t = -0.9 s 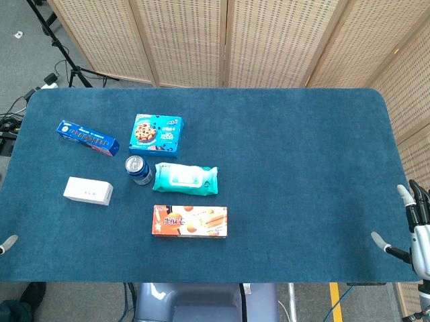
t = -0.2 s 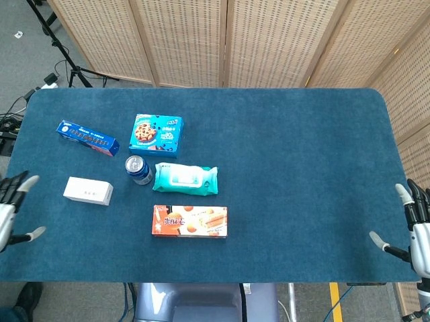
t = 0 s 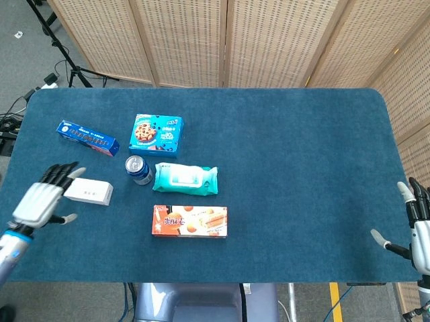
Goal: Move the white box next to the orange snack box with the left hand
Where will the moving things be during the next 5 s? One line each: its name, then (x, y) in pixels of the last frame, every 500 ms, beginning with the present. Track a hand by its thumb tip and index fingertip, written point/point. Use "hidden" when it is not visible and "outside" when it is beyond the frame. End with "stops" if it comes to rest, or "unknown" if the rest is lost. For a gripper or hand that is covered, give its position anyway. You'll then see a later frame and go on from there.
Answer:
white box: (88, 191) (88, 191) (89, 193) (90, 197) (94, 209) (96, 216) (97, 219) (96, 219) (96, 219) (97, 220) (104, 209)
left hand: (76, 215)/(85, 168) (89, 211)/(104, 174) (95, 208)/(107, 182) (95, 211)/(102, 187) (96, 221)/(97, 195) (100, 230)/(99, 188) (92, 237)/(91, 189) (86, 236)/(91, 188) (89, 232)/(100, 186) (92, 232)/(100, 202) (98, 222)/(99, 196)
right hand: (372, 231)/(399, 183) (375, 229)/(402, 181) (374, 228)/(402, 180) (374, 229)/(402, 181) (370, 231)/(396, 182) (372, 229)/(399, 182) (373, 229)/(401, 182) (374, 229)/(404, 181) (376, 229)/(406, 181) (377, 229)/(408, 181) (374, 229)/(404, 181)

